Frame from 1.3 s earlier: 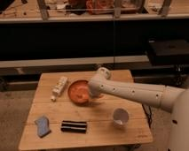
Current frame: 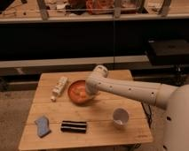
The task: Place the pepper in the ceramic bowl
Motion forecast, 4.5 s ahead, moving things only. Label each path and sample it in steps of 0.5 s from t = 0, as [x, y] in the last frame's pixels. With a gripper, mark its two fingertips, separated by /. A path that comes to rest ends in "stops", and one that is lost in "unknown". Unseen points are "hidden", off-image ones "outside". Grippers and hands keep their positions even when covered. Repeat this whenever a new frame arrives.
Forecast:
red pepper: [88, 94] [87, 93] [86, 93] [86, 92] [85, 91] [84, 91] [84, 90] [83, 90] stops
robot's right gripper: [87, 92]/[87, 91] [86, 92]/[86, 91] [85, 91]/[85, 90] [84, 90]/[84, 89] [84, 90]/[84, 88] [83, 92]/[83, 85] [83, 91]/[83, 85] [83, 91]/[82, 84] [82, 91]/[82, 84] [82, 92]/[81, 83]

